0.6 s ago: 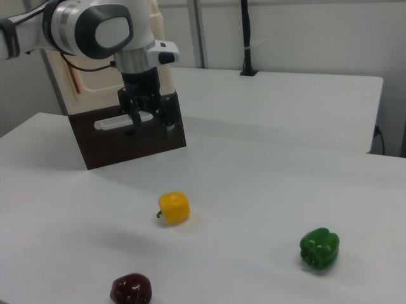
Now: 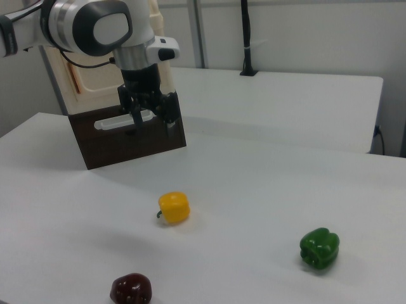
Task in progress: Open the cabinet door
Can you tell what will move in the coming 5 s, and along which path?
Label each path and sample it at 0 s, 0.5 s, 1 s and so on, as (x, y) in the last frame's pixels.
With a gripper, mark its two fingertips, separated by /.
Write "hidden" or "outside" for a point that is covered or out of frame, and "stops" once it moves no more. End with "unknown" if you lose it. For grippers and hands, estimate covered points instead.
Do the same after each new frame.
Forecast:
gripper: (170, 135)/(141, 127) (168, 134)/(140, 126) (167, 134)/(139, 125) (160, 131)/(132, 121) (145, 110)/(116, 102) (122, 93)/(92, 91) (98, 80)/(67, 81) (91, 80)/(62, 82) (91, 78)/(64, 80) (77, 80)/(73, 80) (77, 80)/(73, 80)

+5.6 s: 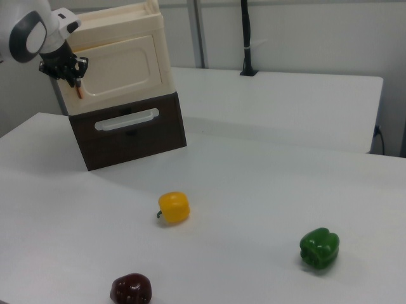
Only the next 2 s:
cream cabinet door with orange handle: (115, 71) (122, 75) (129, 76) (137, 77) (143, 77)
gripper: (79, 85)/(75, 85) (106, 101)/(82, 100) (138, 122)/(106, 119) (168, 133)/(141, 128) (181, 139)/(154, 132)

